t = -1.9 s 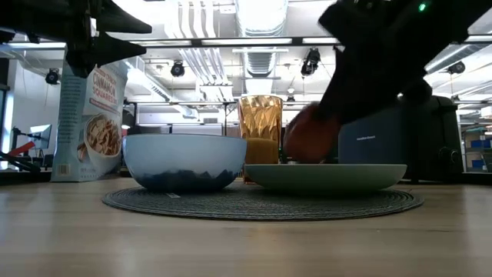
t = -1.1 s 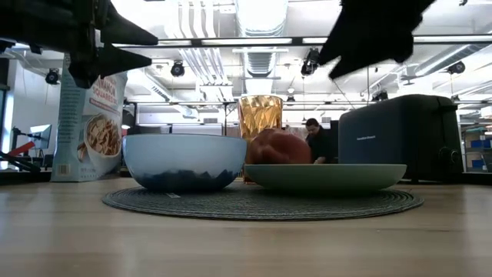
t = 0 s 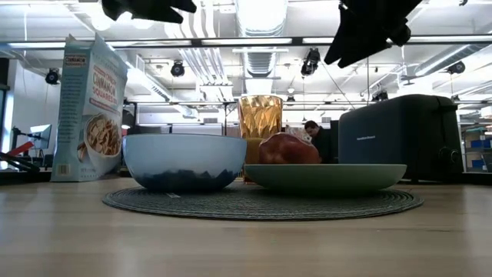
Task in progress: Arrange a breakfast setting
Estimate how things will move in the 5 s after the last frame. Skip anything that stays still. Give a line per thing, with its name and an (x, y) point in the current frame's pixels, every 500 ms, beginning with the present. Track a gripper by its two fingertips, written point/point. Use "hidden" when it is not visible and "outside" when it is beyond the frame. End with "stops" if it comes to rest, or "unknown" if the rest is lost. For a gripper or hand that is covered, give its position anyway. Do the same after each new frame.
spoon with purple handle: hidden hidden hidden hidden hidden hidden hidden hidden (246, 73) (237, 47) (220, 36)
robot's left gripper: (182, 19)/(193, 10) (172, 28)/(182, 21) (168, 25)/(179, 17) (168, 25)/(179, 17) (164, 25)/(176, 19) (163, 25)/(175, 21) (162, 25)/(174, 21) (162, 25)/(174, 21) (171, 35)/(182, 35) (198, 20)/(210, 17) (209, 19)/(219, 12)
robot's right gripper: (327, 63)/(339, 67) (296, 83)/(308, 86) (260, 100)/(271, 110) (248, 105)/(258, 113) (249, 118)/(260, 125) (250, 130)/(258, 135) (252, 130)/(254, 131) (256, 108)/(256, 108) (266, 43)/(266, 43) (250, 19)/(250, 19) outside

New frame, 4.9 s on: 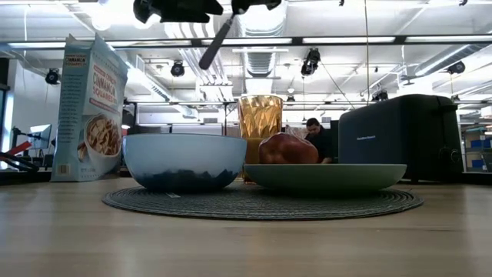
spoon with purple handle: (221, 35) (220, 36) (219, 37) (305, 61) (395, 94) (426, 126) (433, 152) (440, 178) (445, 190) stops
robot's left gripper: (208, 19)/(219, 12) (215, 18)/(223, 11) (217, 17)/(223, 11) (216, 19)/(223, 14) (215, 23)/(221, 18) (212, 31)/(218, 28) (211, 34)/(216, 32) (211, 35)/(216, 32) (210, 34)/(215, 32) (194, 33)/(200, 28) (188, 35)/(192, 30)
robot's right gripper: (241, 2)/(241, 2) outside outside (302, 46)/(302, 46) (367, 52)/(367, 52) (397, 85)/(397, 85) (404, 127)/(404, 127) (393, 149)/(395, 150) (385, 136)/(389, 142) (370, 140)/(376, 143) (371, 145)/(375, 148)

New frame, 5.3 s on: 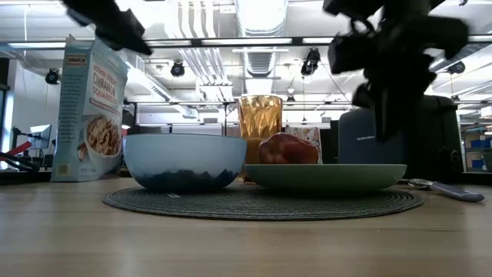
red apple: (289, 155) (289, 155) (283, 157) (286, 158) (258, 156) (209, 153) (135, 150) (106, 149) stops
green plate: (325, 178) (325, 178) (322, 178) (324, 178) (303, 181) (266, 184) (194, 189) (169, 187) stops
light blue bowl: (184, 162) (184, 162) (184, 162) (184, 162) (180, 162) (172, 162) (168, 162) stops
robot's left gripper: (152, 53)/(145, 43) (138, 67)/(132, 57) (139, 66)/(132, 55) (139, 66)/(132, 56) (140, 62)/(132, 53) (142, 36)/(135, 25) (137, 16)/(130, 3) (135, 10)/outside (133, 8)/outside (135, 11)/outside (123, 5)/outside
robot's right gripper: (386, 135)/(381, 139) (413, 152)/(397, 152) (395, 159)/(375, 157) (398, 179)/(385, 178) (370, 153)/(370, 153) (391, 165)/(391, 165) (309, 178)/(309, 178) (277, 164)/(265, 163) (272, 60)/(254, 70) (226, 107)/(239, 113) (218, 121)/(232, 127)

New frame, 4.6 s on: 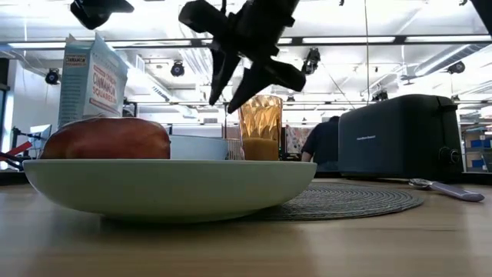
red apple: (105, 150) (105, 150) (105, 151) (102, 151) (89, 149) (75, 148) stops
green plate: (169, 190) (169, 191) (169, 191) (170, 194) (173, 207) (177, 220) stops
light blue bowl: (167, 162) (167, 162) (167, 162) (174, 161) (210, 154) (246, 148) (309, 140) (331, 154) (338, 162) stops
robot's left gripper: (133, 11)/outside (121, 2)/outside outside outside outside outside outside outside outside (100, 43)/(92, 27) (102, 76)/(90, 55)
robot's right gripper: (217, 105)/(231, 111) (218, 127)/(232, 133) (220, 142)/(232, 145) (223, 149)/(228, 151) (224, 148)/(225, 148) (296, 133)/(296, 133) (345, 122)/(345, 122) (363, 141)/(363, 141) (364, 140)/(373, 139) (324, 77)/(336, 82) (338, 64)/(348, 70)

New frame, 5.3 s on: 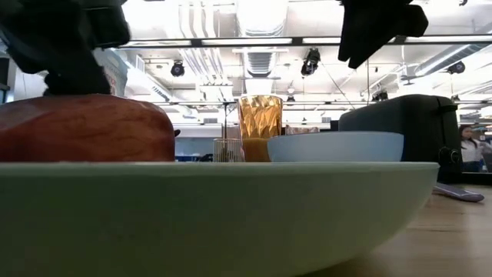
red apple: (75, 148) (75, 148) (75, 148) (74, 146) (74, 143) (85, 142) (146, 146) (150, 152) (141, 155) stops
green plate: (177, 220) (177, 220) (177, 220) (163, 213) (149, 206) (145, 196) (181, 174) (184, 171) (178, 176) stops
robot's left gripper: (115, 112)/(107, 92) (145, 139)/(146, 129) (126, 168)/(126, 159) (111, 172)/(111, 163) (120, 163)/(120, 163) (155, 172)/(155, 172) (176, 150)/(176, 150) (173, 131)/(173, 131) (171, 152)/(171, 152) (166, 153)/(168, 153) (174, 101)/(178, 96)
robot's right gripper: (343, 61)/(351, 67) (357, 66)/(363, 70) (364, 62)/(368, 67) (361, 61)/(366, 66) (362, 62)/(366, 66) (362, 62)/(366, 65) (366, 61)/(370, 65) (388, 71)/(393, 72) (389, 72)/(394, 73) (390, 72)/(395, 73) (439, 94)/(448, 93)

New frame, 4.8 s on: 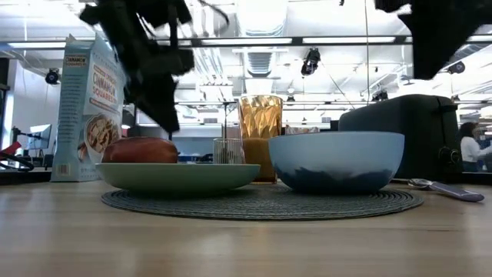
red apple: (140, 156) (140, 156) (140, 156) (140, 156) (140, 156) (140, 156) (140, 156) (140, 156) (140, 156) (123, 156) (118, 156)
green plate: (178, 178) (178, 178) (178, 178) (178, 178) (178, 178) (178, 178) (178, 178) (178, 178) (178, 178) (160, 178) (155, 178)
light blue bowl: (336, 162) (336, 162) (336, 162) (336, 162) (336, 162) (336, 162) (336, 162) (336, 162) (336, 162) (307, 162) (300, 162)
spoon with purple handle: (446, 190) (446, 190) (446, 190) (446, 190) (446, 190) (447, 190) (447, 190) (446, 190) (445, 190) (413, 171) (407, 178)
robot's left gripper: (170, 135)/(175, 134) (171, 49)/(171, 36) (153, 12)/outside (150, 12)/outside (150, 14)/outside (145, 23)/(139, 9) (146, 24)/(140, 11) stops
robot's right gripper: (421, 78)/(427, 78) (450, 106)/(461, 105) (450, 142)/(462, 141) (431, 142)/(443, 144) (430, 148)/(446, 150) (419, 165)/(442, 170) (419, 174)/(440, 179) (435, 191)/(457, 193) (442, 196)/(451, 196) (395, 168)/(402, 170) (394, 188)/(403, 190)

